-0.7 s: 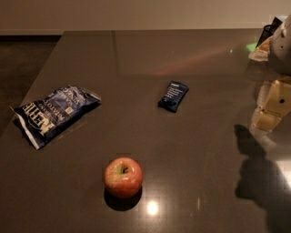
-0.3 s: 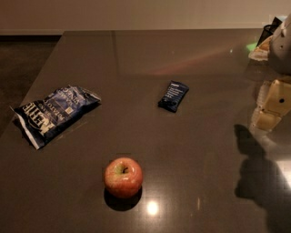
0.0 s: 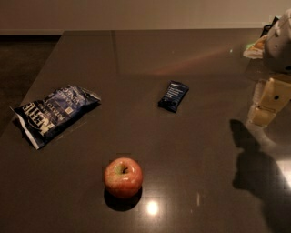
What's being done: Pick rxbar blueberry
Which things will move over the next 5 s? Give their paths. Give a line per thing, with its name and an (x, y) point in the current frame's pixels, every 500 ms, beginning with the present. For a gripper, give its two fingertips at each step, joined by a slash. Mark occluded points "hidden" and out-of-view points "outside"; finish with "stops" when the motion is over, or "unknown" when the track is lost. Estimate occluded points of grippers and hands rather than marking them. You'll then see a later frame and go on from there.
dark blue RXBAR snack bar: (173, 96) (173, 96) (173, 96) (173, 96) (173, 96) (173, 96) (173, 96) (173, 95) (173, 94) (175, 91) (177, 82)
robot gripper: (244, 55)/(253, 127) (222, 55)/(239, 120) (201, 59)/(225, 118) (183, 65)/(213, 119) (172, 69)/(204, 117) (165, 72)/(196, 115) (161, 77)/(189, 112) (160, 86)/(178, 107) (161, 91)/(173, 104) (162, 87)/(173, 101) (164, 76)/(174, 91)

